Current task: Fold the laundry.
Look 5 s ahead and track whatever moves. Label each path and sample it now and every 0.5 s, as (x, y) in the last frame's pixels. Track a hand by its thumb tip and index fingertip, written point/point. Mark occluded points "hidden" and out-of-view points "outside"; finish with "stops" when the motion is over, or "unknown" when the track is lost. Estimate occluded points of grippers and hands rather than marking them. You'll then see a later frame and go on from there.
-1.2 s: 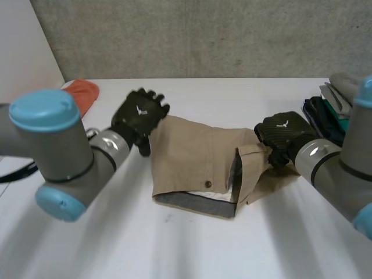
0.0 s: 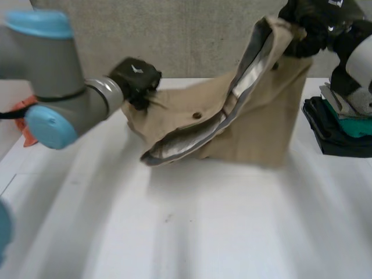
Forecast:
khaki shorts: (227, 108) (209, 113) (213, 154) (213, 154) (210, 151) (208, 148) (212, 171) (205, 85) (197, 64) (197, 140) (196, 201)
left gloved robot hand: (143, 107)/(153, 94) (130, 120)/(141, 91) (122, 145)/(138, 92) (143, 173)/(155, 146) (137, 147)/(148, 128) (131, 122)/(141, 111) (113, 178)/(126, 166) outside outside outside (112, 188)/(147, 141)
right gloved robot hand: (293, 51)/(285, 30) (294, 73)/(286, 43) (295, 153)/(281, 97) (235, 217)/(225, 184) (237, 217)/(227, 182) (238, 216)/(230, 180) (276, 219)/(260, 204) outside outside outside (297, 231)/(276, 219)

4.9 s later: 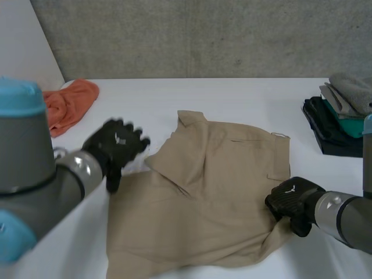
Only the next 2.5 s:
khaki shorts: (196, 202) (195, 200) (193, 198) (196, 188) (207, 188) (212, 208)
left gloved robot hand: (112, 190)/(148, 142) (115, 182)/(144, 138) (119, 173)/(141, 135) (117, 206)/(142, 158) (116, 272)/(149, 228) (112, 277)/(145, 249)
right gloved robot hand: (298, 231)/(277, 219) (293, 230)/(272, 217) (287, 230)/(267, 215) (288, 207)/(274, 190) (301, 211)/(289, 195) (315, 250)/(292, 235)

